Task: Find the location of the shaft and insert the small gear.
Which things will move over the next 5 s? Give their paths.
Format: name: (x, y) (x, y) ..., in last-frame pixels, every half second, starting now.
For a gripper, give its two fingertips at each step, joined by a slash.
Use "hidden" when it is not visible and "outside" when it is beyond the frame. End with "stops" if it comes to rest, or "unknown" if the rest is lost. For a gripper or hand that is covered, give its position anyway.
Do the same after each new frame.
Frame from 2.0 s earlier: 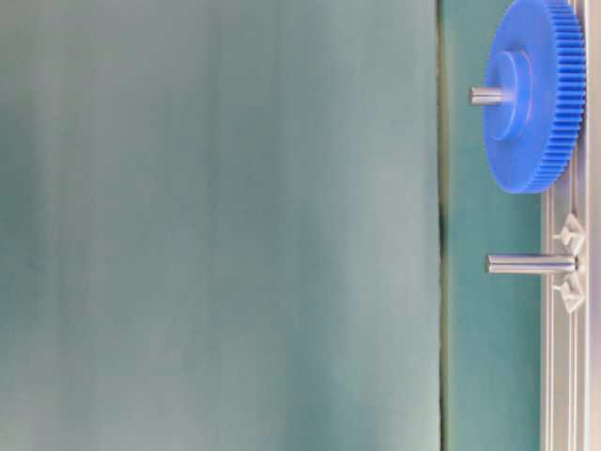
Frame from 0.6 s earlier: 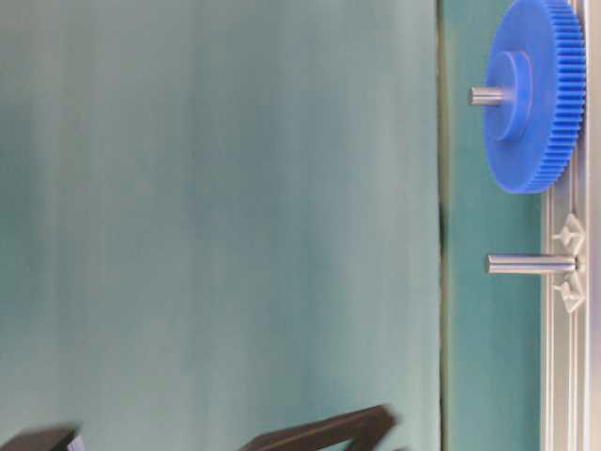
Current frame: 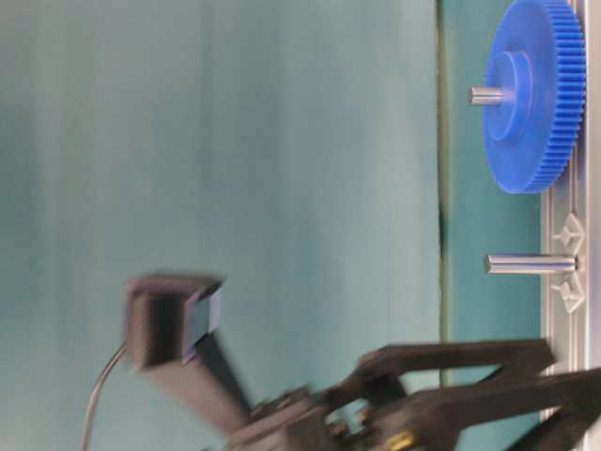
small blue gear: hidden hidden hidden hidden hidden hidden hidden hidden (474, 305) (420, 285) (396, 292)
black robot gripper: (599, 381)/(552, 353) outside outside outside outside outside outside outside (466, 307)/(439, 299) (413, 288)/(391, 282) (389, 295)/(367, 287)

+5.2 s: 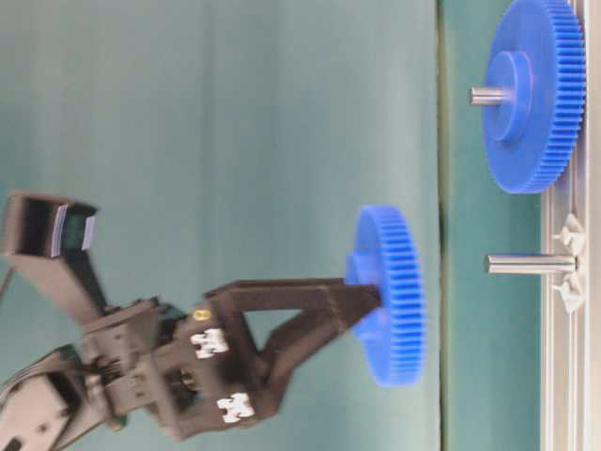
small blue gear: (388, 295) (451, 281) (487, 270) (483, 261) (481, 256) (483, 257) (485, 263) stops
black robot gripper: (380, 297)/(359, 288) (447, 282)/(424, 274) (485, 269)/(462, 263) (480, 259)/(457, 257) (478, 251)/(457, 254) (482, 250)/(459, 254) (485, 256)/(459, 257) (485, 253)/(459, 256) (483, 253)/(459, 256) (474, 261)/(453, 261) (413, 243)/(398, 244)

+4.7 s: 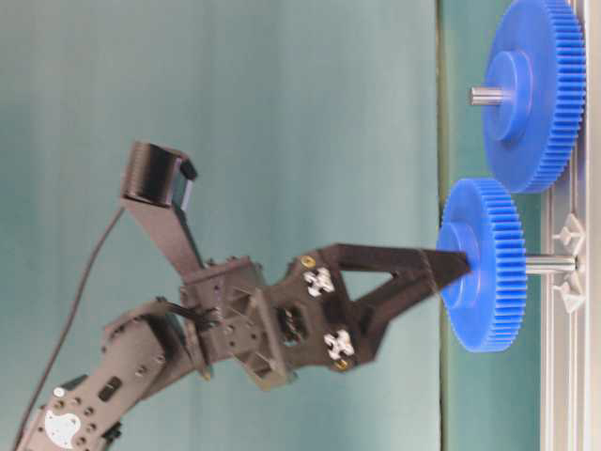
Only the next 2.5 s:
small blue gear: (484, 265) (484, 265) (484, 265) (498, 265) (513, 265) (527, 265)
black robot gripper: (470, 262)/(449, 262) (376, 230)/(364, 232) (396, 259)/(383, 260) (403, 261)/(390, 261) (410, 262)/(397, 263) (417, 264)/(404, 264)

